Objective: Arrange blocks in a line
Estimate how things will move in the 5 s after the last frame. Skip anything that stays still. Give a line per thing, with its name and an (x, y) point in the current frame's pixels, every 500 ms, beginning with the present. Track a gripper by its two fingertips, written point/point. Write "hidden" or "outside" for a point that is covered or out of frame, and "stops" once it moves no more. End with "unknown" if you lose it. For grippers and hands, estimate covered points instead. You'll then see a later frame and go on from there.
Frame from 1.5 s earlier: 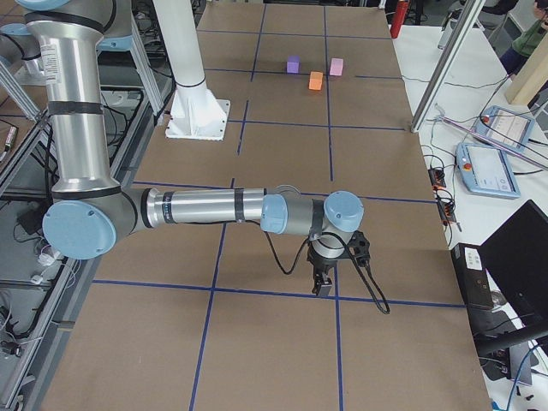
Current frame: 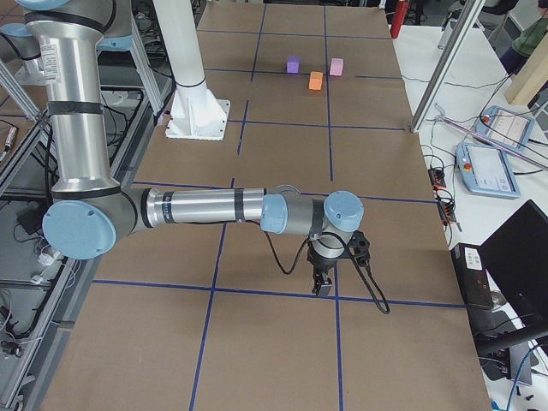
robot's left gripper: outside (309, 2)/(308, 8) (313, 24)/(311, 29) (313, 51)/(310, 57) (309, 69)/(306, 76) (310, 70)/(308, 78) (313, 72)/(312, 80) (314, 74)/(313, 83) (315, 76)/(313, 84) stops

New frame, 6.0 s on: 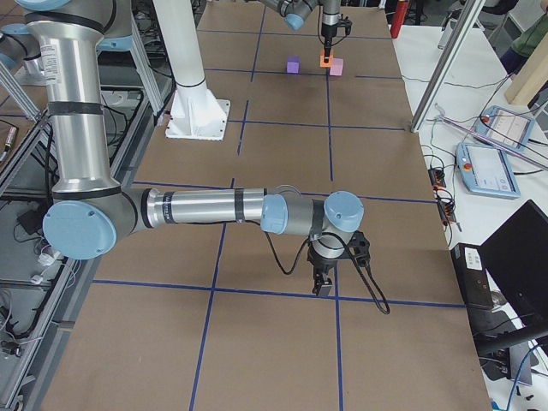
orange block: (326, 58) (322, 45) (321, 47) (320, 51) (318, 56) (315, 62) stops
robot's left gripper: (322, 60)/(322, 65) (319, 44)/(318, 50) (316, 47)/(315, 53) (316, 52)/(315, 58) (313, 58)/(312, 64) (312, 63)/(311, 68) (311, 64)/(310, 69) stops

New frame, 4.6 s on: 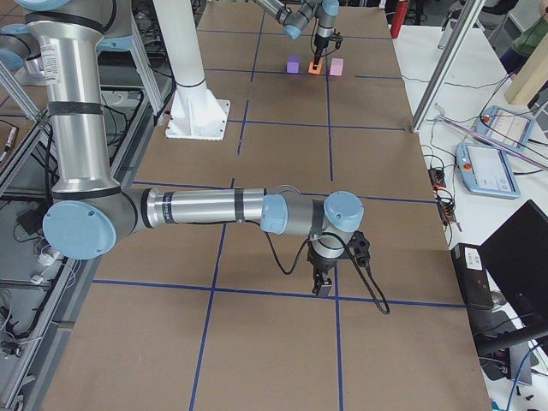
robot's left gripper: (311, 67)/(310, 72) (312, 66)/(310, 73) (312, 64)/(310, 72) (313, 63)/(311, 71) (314, 60)/(311, 69) (314, 53)/(312, 61) (315, 33)/(314, 42) (316, 10)/(315, 18) (310, 7)/(309, 13) (306, 8)/(305, 13) (305, 5)/(305, 10)

